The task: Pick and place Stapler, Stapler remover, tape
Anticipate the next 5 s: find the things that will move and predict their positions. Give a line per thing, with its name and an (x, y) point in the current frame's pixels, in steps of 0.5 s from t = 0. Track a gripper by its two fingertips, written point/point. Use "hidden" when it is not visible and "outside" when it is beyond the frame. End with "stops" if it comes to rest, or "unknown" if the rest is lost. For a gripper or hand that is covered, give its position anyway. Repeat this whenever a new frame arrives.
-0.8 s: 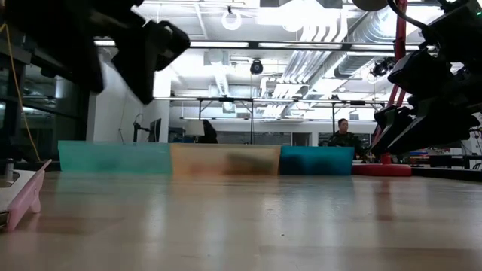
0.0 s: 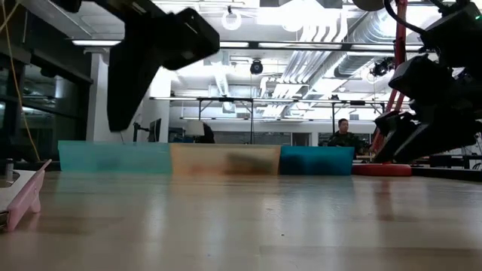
pink stapler: (18, 199) (18, 199) (20, 198) (64, 170) (119, 134) (148, 115) (138, 120) (132, 126) (143, 135) (151, 143) hidden
robot's left gripper: (118, 120)/outside (80, 161)/outside (80, 191)/outside (35, 203)/outside (105, 163)/(87, 170) (165, 99)/(162, 104) (138, 99)/(139, 105) (133, 131)/(137, 135) (158, 142)/(162, 143) (153, 137)/(160, 135) (165, 129)/(167, 124)
robot's right gripper: (395, 160)/(378, 160) (409, 172)/(391, 173) (420, 171)/(399, 172) (420, 172)/(399, 173) (420, 172)/(399, 173) (420, 171)/(399, 172) (426, 177)/(405, 179) (421, 178)/(401, 179) (418, 176)/(399, 177) (383, 155)/(372, 155) (371, 101)/(362, 106)

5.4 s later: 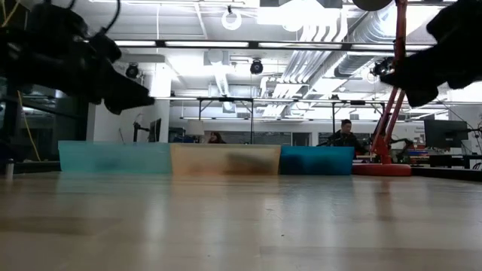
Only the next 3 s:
robot's left gripper: (154, 101)/(149, 93) (126, 68)/(107, 56) (85, 43)/(55, 26) (51, 39)/(1, 18) (18, 6)/outside (45, 31)/outside (61, 55)/(13, 42)
robot's right gripper: (389, 73)/(378, 83) (407, 25)/(388, 41) (427, 1)/(403, 18) (421, 14)/(399, 29) (416, 24)/(395, 38) (398, 50)/(383, 60) (398, 50)/(383, 61)

